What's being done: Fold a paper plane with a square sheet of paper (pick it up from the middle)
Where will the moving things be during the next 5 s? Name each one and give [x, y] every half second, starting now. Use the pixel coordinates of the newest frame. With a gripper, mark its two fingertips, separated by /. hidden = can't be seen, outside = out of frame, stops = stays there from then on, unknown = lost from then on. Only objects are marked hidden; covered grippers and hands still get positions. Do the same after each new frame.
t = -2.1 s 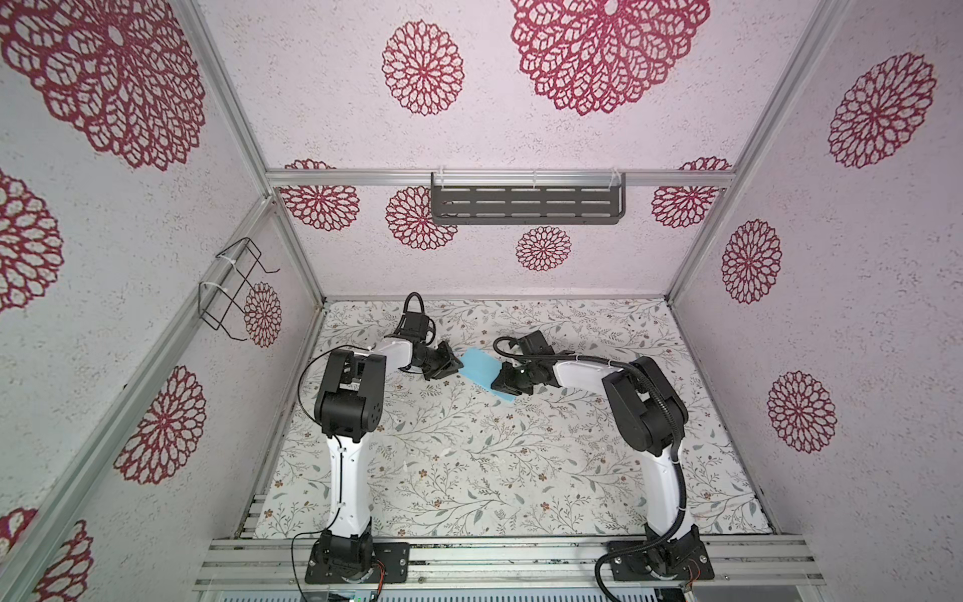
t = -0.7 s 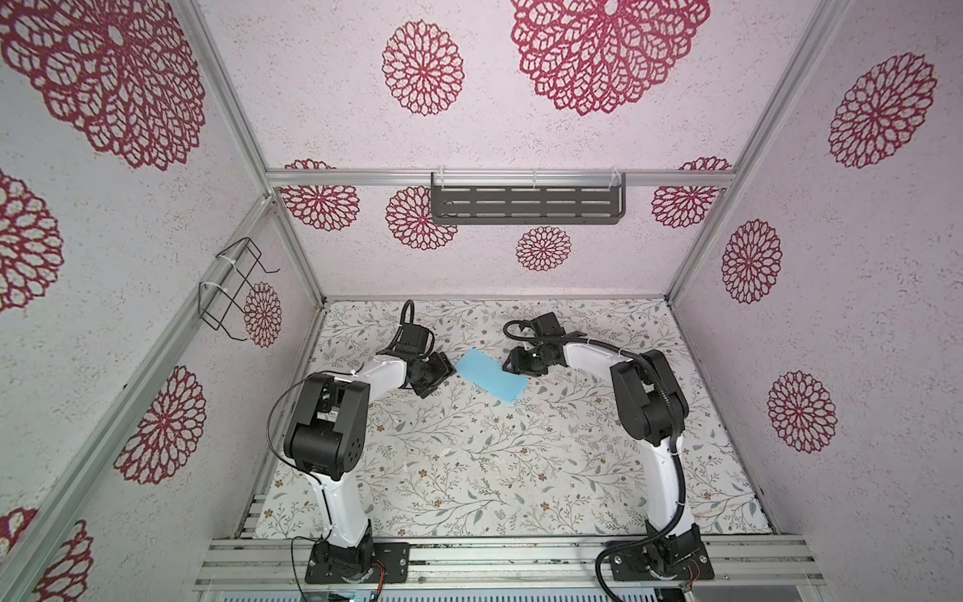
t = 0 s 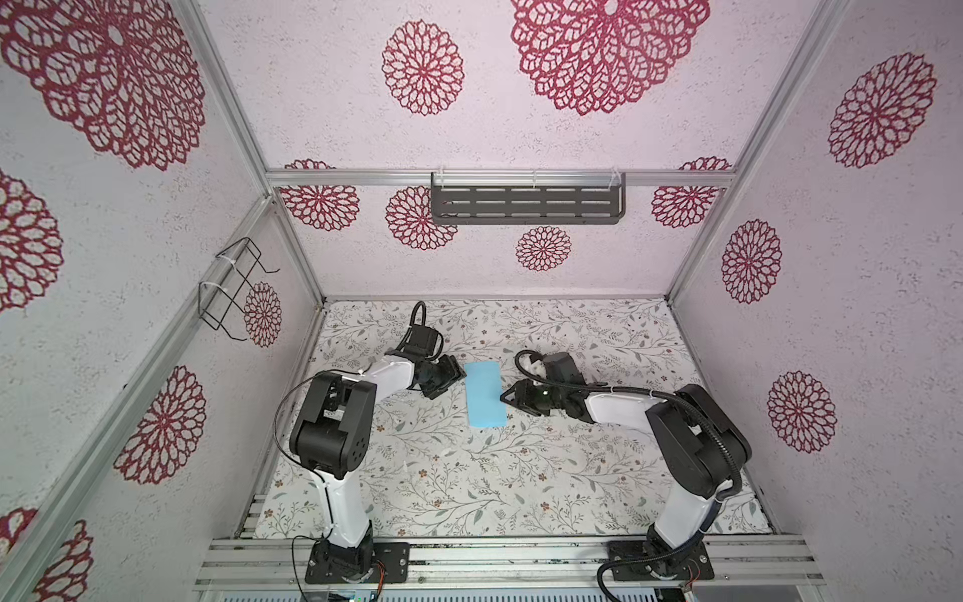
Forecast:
robot's left gripper: [448, 388]/[466, 375] [460, 383]/[476, 373] [473, 390]/[484, 383] [473, 391]/[483, 385] [476, 390]/[487, 383] [467, 397]/[478, 389] [469, 403]/[480, 395] [468, 409]/[478, 401] [469, 410]/[479, 402] [475, 391]/[483, 386] [476, 395]/[483, 391]
robot's right gripper: [501, 398]/[511, 402] [509, 396]/[521, 403] [506, 401]/[517, 410] [501, 413]/[511, 421] [500, 414]/[509, 422] [499, 413]/[506, 420] [497, 413]/[503, 419] [496, 413]/[501, 419] [497, 414]/[497, 414] [505, 420]/[505, 420] [511, 423]/[512, 423]

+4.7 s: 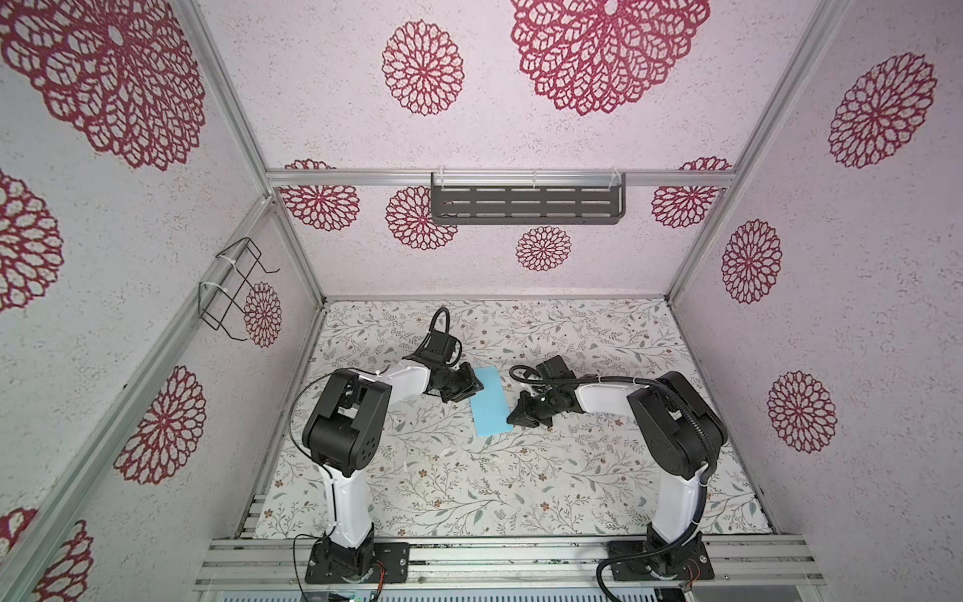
robot's right gripper: [509, 421]/[509, 422] [512, 423]/[513, 423] [512, 426]/[515, 427] [503, 411]/[503, 411] [491, 408]/[492, 409] stops

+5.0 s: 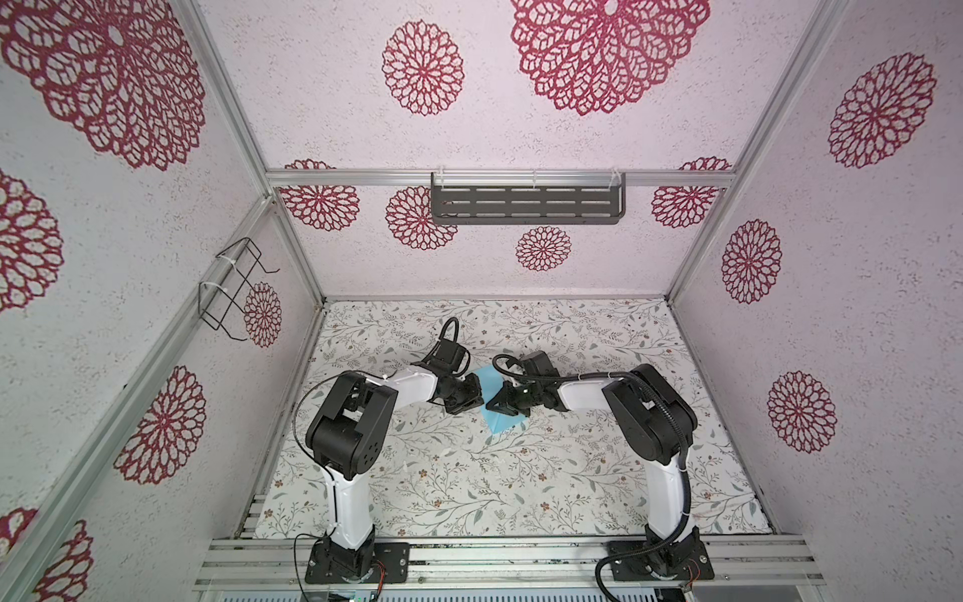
robot's left gripper: [482, 402]/[483, 402] [482, 403]/[483, 403] [481, 404]/[482, 404] [482, 404]/[482, 404] [481, 404]/[482, 404] [482, 404]/[482, 404] [482, 402]/[482, 402] [485, 401]/[487, 400] [497, 423]/[498, 423] stops
robot's right gripper: [488, 407]/[488, 407] [488, 407]/[488, 407] [490, 416]/[490, 416] [490, 428]/[491, 428] [492, 427]/[493, 427] [492, 414]/[492, 414] [495, 418]/[495, 418] [495, 418]/[495, 418] [495, 416]/[495, 416] [495, 416]/[495, 416] [494, 403]/[494, 403]

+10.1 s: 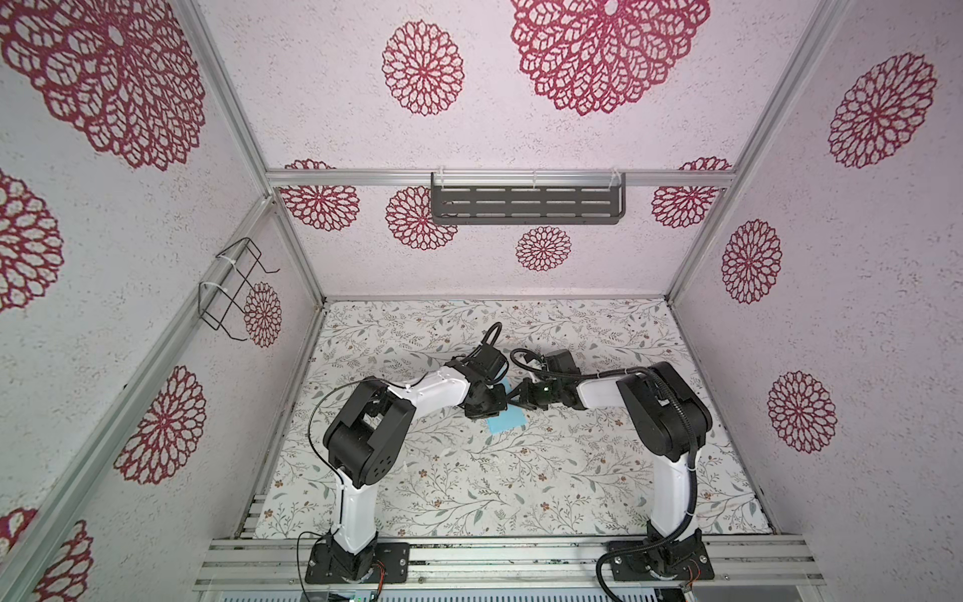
light blue folded paper: [498, 399] [498, 399] [498, 399] [498, 399] [498, 399] [498, 399] [497, 395] [493, 376] [489, 357] [489, 346] [476, 352]
robot's left gripper: [498, 412]/[499, 412] [498, 415]/[499, 415] [498, 422]/[499, 422] [492, 435]/[492, 435] [485, 412]/[490, 412] [494, 397]/[496, 396] [485, 402]/[486, 401] [474, 404]/[477, 403] [466, 390]/[488, 372] [485, 367]/[491, 361] [478, 366]/[479, 366]
robot's right gripper: [505, 400]/[506, 400] [505, 400]/[506, 400] [505, 400]/[505, 400] [505, 400]/[505, 401] [504, 393]/[509, 396] [512, 387]/[519, 391] [498, 393]/[505, 397] [494, 396]/[495, 396] [493, 358]/[493, 358] [492, 347]/[492, 348] [509, 345]/[513, 352]

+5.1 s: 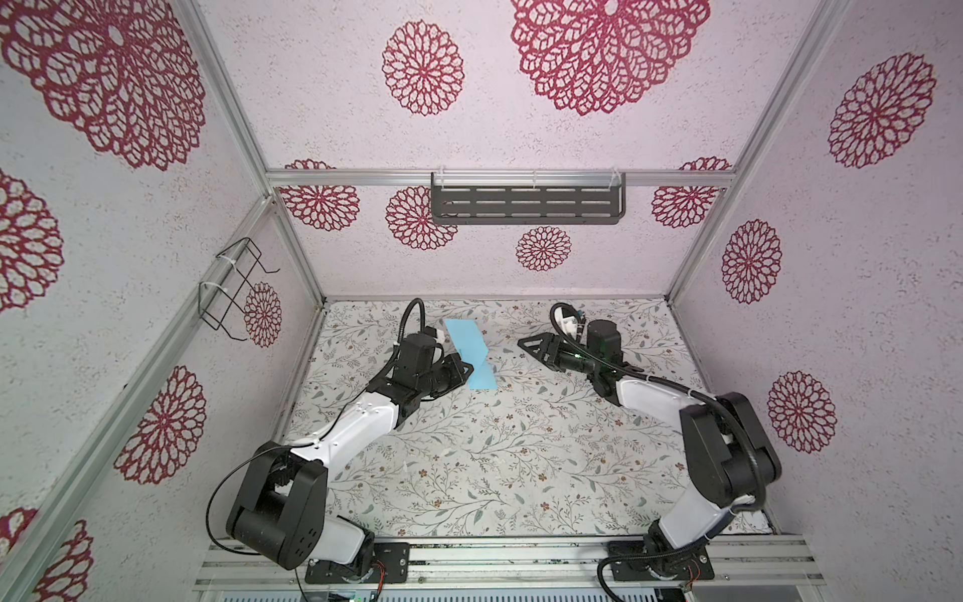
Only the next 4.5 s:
light blue folded paper: [472, 354] [411, 370] [419, 378] [427, 385] [435, 393] [474, 402] [482, 402] stops
robot's left gripper: [471, 368]/[471, 367] [421, 386]/[422, 386] [437, 392]/[464, 392] [379, 401]/[413, 381] [363, 406]/[394, 382] [390, 403]/[418, 380] [436, 417]/[461, 395] [455, 425]/[471, 409] [469, 422]/[479, 410] [475, 411]/[481, 404]
robot's right gripper: [517, 343]/[526, 350] [553, 346]/[586, 347] [549, 354]/[578, 355] [456, 383]/[476, 380] [430, 402]/[445, 399] [471, 413]/[486, 411] [482, 396]/[492, 397] stops

